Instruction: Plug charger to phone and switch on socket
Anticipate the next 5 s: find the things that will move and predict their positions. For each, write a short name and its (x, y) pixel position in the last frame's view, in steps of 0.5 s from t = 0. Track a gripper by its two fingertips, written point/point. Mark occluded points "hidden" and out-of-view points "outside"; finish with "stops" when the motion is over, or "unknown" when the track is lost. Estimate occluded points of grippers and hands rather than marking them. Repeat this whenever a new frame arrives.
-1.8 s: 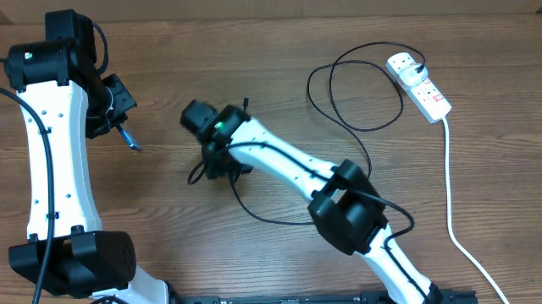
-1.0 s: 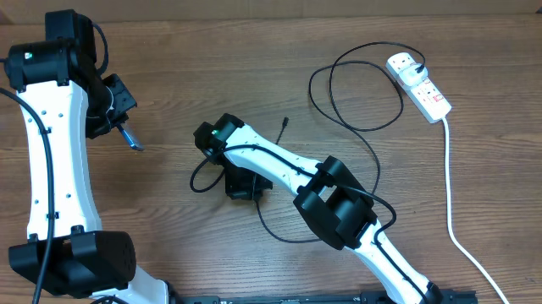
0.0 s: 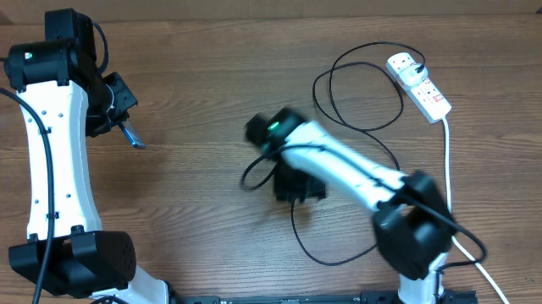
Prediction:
blue-screen Galaxy phone: (126, 129) (133, 124) (135, 123) (135, 122) (135, 122) (143, 106) (175, 59) (189, 50) (190, 48) stops
black charging cable: (357, 144) (357, 144) (357, 144) (357, 144) (356, 144) (353, 143) (343, 142) (333, 141) (330, 138) (327, 135) (326, 134)
robot's left gripper: (123, 121)/(123, 121) (131, 116)/(131, 115) (132, 114)/(133, 114) (132, 114)/(132, 114) (132, 113)/(132, 113) (142, 98)/(142, 98) (187, 63)/(187, 63) (200, 56)/(200, 56) (202, 51)/(202, 51) stops
robot's right gripper: (297, 199)/(323, 195) (311, 142)/(338, 147) (313, 151)/(331, 154) (315, 152)/(329, 155) (315, 152)/(317, 152) (304, 151)/(304, 151) (259, 142)/(259, 142) (232, 148)/(232, 148) (218, 137)/(218, 137) (221, 123)/(221, 123) (221, 123)/(221, 123)

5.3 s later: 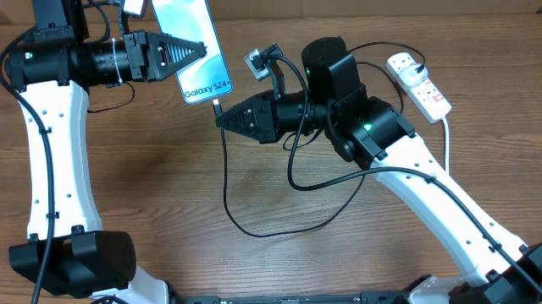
blue-screen Galaxy phone: (191, 46) (194, 46) (196, 46) (196, 46) (195, 46) (195, 48) (198, 52) (205, 70) (236, 102) (251, 121) (250, 122)
black charging cable: (325, 135) (325, 135) (325, 135) (325, 135) (325, 135) (325, 135) (325, 135) (322, 138) (323, 145) (324, 150) (325, 149)
robot's left gripper: (203, 49)/(203, 49) (207, 50)/(207, 50) (207, 50)/(207, 50) (207, 50)/(207, 50) (207, 50)/(206, 50) (207, 53)/(207, 53) (208, 56)/(208, 56) (205, 72)/(205, 72) (248, 111)/(248, 111) (255, 128)/(255, 128) (253, 127)/(254, 127)
robot's right gripper: (220, 122)/(220, 122) (219, 122)/(219, 122) (220, 122)/(220, 122) (219, 121)/(219, 121) (218, 120)/(218, 120) (219, 119)/(219, 119) (218, 112)/(224, 109) (243, 124)/(267, 122) (316, 121)/(349, 126) (329, 119)/(363, 125) (328, 119)/(362, 126)

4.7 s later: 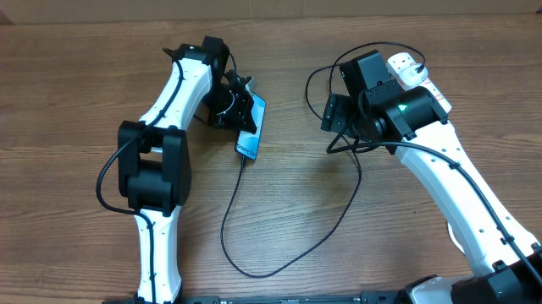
robot's left gripper: (253, 131)/(253, 131) (254, 125)/(255, 125) (253, 135)/(255, 134) (240, 137)/(253, 135) (216, 142)/(247, 140) (186, 67)/(231, 61) (149, 82)/(203, 74) stops
robot's right gripper: (328, 119)/(363, 125) (328, 119)/(362, 126) (327, 119)/(361, 126) (327, 120)/(361, 127) (327, 122)/(363, 129) (391, 91)/(426, 107) (450, 48)/(490, 69) (442, 60)/(481, 76) (440, 77)/(476, 92) (434, 81)/(469, 95) (431, 79)/(466, 93)

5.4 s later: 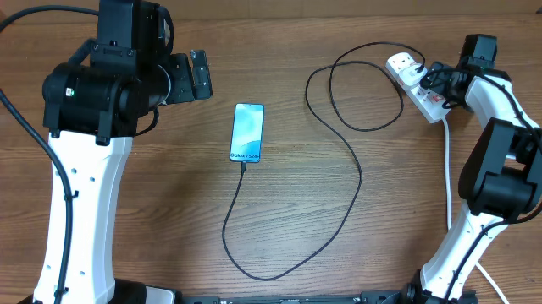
robot's right gripper: (430, 80)/(465, 94) (429, 80)/(464, 94) (427, 82)/(463, 94) (427, 82)/(462, 94) (451, 33)/(492, 47) (440, 67)/(477, 81) (432, 77)/(468, 91) (430, 79)/(465, 93) (429, 80)/(463, 95) stops

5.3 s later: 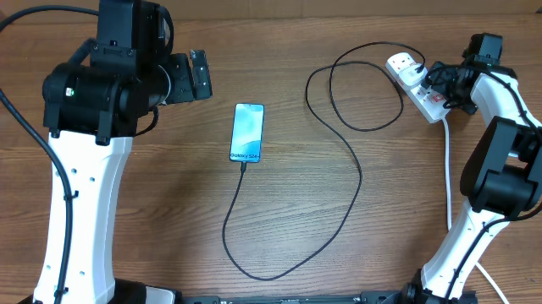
robot's right gripper: (427, 82)/(460, 98) (431, 78)/(467, 94) (448, 90)/(492, 114) (431, 142)/(479, 164) (423, 167)/(471, 188) (419, 162)/(466, 184) (414, 161)/(459, 184) (412, 178)/(459, 196) (401, 165)/(449, 176) (407, 205)/(462, 199) (398, 209)/(450, 200)

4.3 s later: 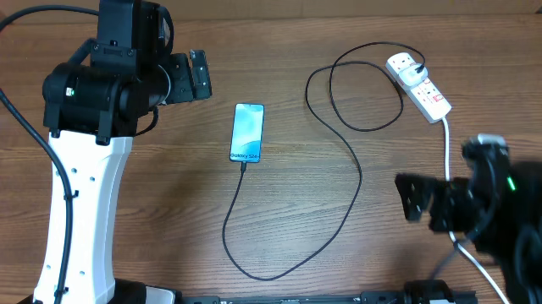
robot's right gripper: (397, 183)/(449, 181) (405, 218)/(459, 210) (381, 195)/(428, 185) (368, 185)/(411, 169) (366, 179)/(409, 161) (367, 176)/(411, 157) (368, 174)/(412, 157) (374, 174)/(417, 165) (376, 173)/(421, 164) stops

